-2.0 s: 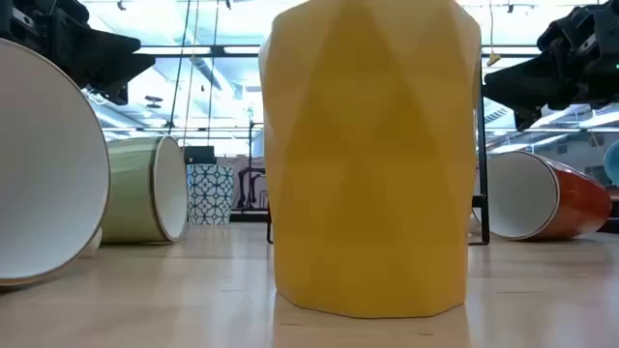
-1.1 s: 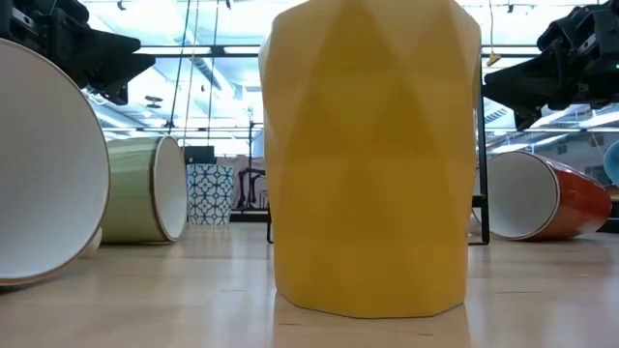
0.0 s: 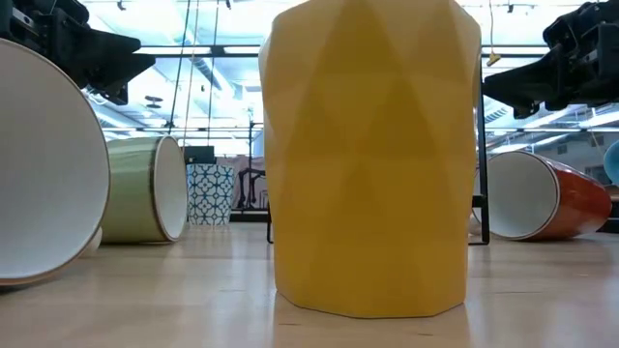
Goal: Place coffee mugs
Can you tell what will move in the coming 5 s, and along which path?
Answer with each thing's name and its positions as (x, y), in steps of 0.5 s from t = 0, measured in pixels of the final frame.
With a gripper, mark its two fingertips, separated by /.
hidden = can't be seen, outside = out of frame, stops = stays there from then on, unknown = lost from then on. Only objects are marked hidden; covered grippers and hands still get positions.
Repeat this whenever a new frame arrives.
robot's right gripper: (474, 93)/(469, 97) (474, 83)/(469, 88) outside/(492, 11) outside outside/(449, 9) (447, 63)/(450, 64) (492, 123)/(482, 115) (512, 159)/(500, 148) (521, 181)/(509, 168) (511, 192)/(502, 177) (507, 191)/(502, 180)

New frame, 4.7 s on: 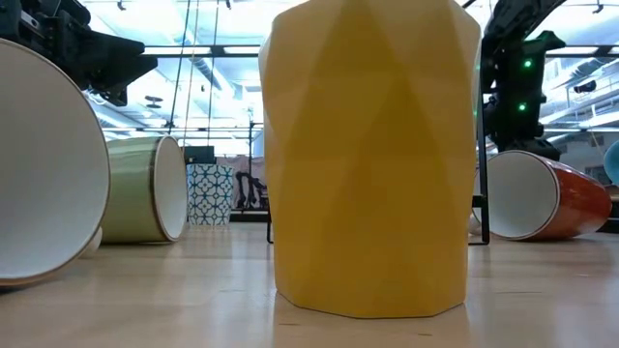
robot's right gripper: (507, 193)/(500, 178) (504, 190)/(501, 181) (500, 183)/(499, 179) (489, 172)/(489, 170) (464, 157)/(464, 157) (435, 125)/(435, 125) (385, 87)/(385, 87) (338, 107)/(339, 107) (338, 137)/(338, 137) (336, 138)/(336, 138) (337, 150)/(337, 150)

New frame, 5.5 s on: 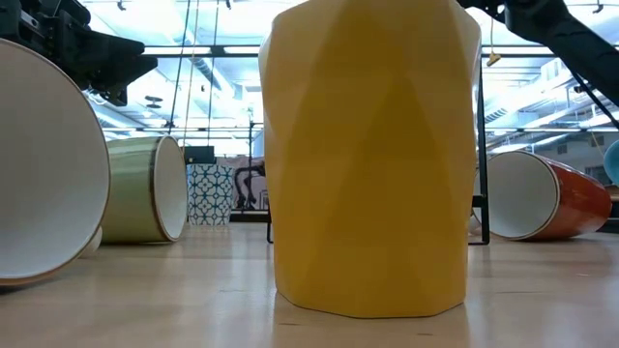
robot's right gripper: (337, 150)/(338, 150) (336, 150)/(338, 150) (335, 149)/(337, 150) (323, 144)/(326, 144) (321, 143)/(324, 144) (314, 133)/(322, 137) (307, 89)/(314, 98) (348, 44)/(353, 56) (373, 1)/(380, 14) (482, 16)/(493, 27) (515, 81)/(525, 85)

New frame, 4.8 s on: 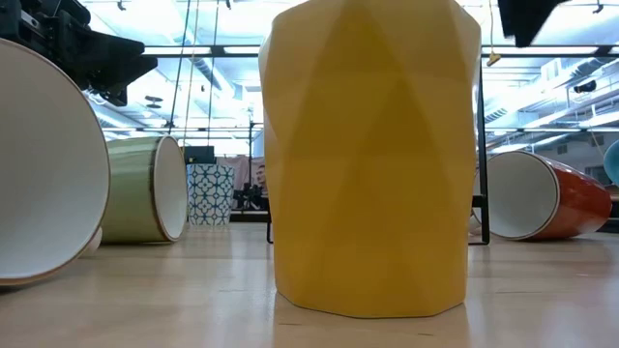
red mug with white interior: (543, 196) (543, 196) (543, 196) (543, 196) (489, 197) stops
robot's right gripper: (502, 56)/(513, 64) (539, 109)/(548, 109) (564, 147)/(568, 146) (570, 184)/(574, 181) (514, 185)/(522, 178) (505, 163)/(512, 159) (452, 143)/(461, 147) (435, 141)/(442, 140) (443, 125)/(450, 126) (473, 141)/(476, 140) (480, 168)/(484, 166)

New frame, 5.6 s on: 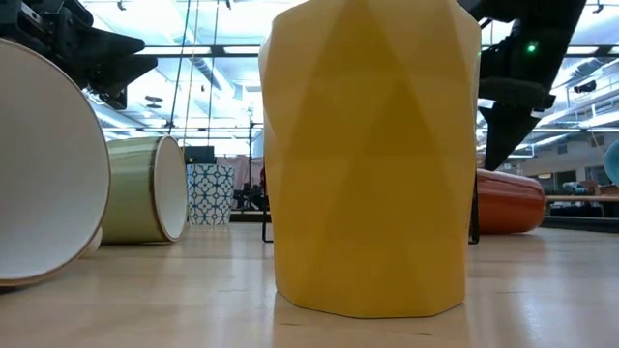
robot's right gripper: (479, 176)/(483, 173) (464, 144)/(469, 144) (416, 97)/(420, 104) (401, 138)/(405, 145) (432, 166)/(435, 170) (444, 175)/(447, 176) (431, 168)/(434, 170) (409, 142)/(406, 144) (413, 161)/(409, 166) (433, 177)/(427, 184) (453, 180)/(446, 186)

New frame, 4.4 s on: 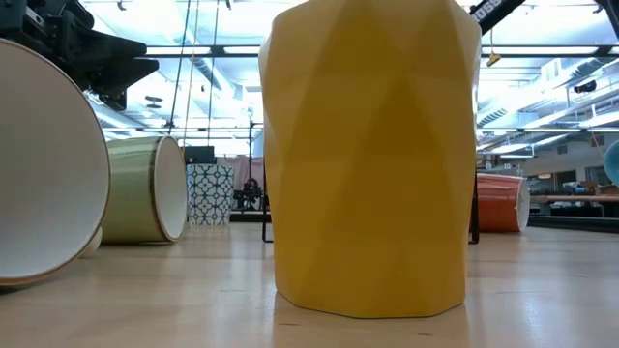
red mug with white interior: (481, 202) (498, 202) (515, 202) (542, 201) (562, 199) (540, 193) (485, 182) hidden hidden hidden hidden
robot's right gripper: (431, 175)/(425, 183) (447, 181)/(440, 187) (466, 177)/(459, 184) (496, 188)/(490, 195) (509, 188)/(507, 190) (496, 176)/(495, 177) (446, 145)/(446, 145) (406, 115)/(406, 116) (374, 114)/(373, 114) (367, 128)/(367, 128) (369, 130)/(368, 131)

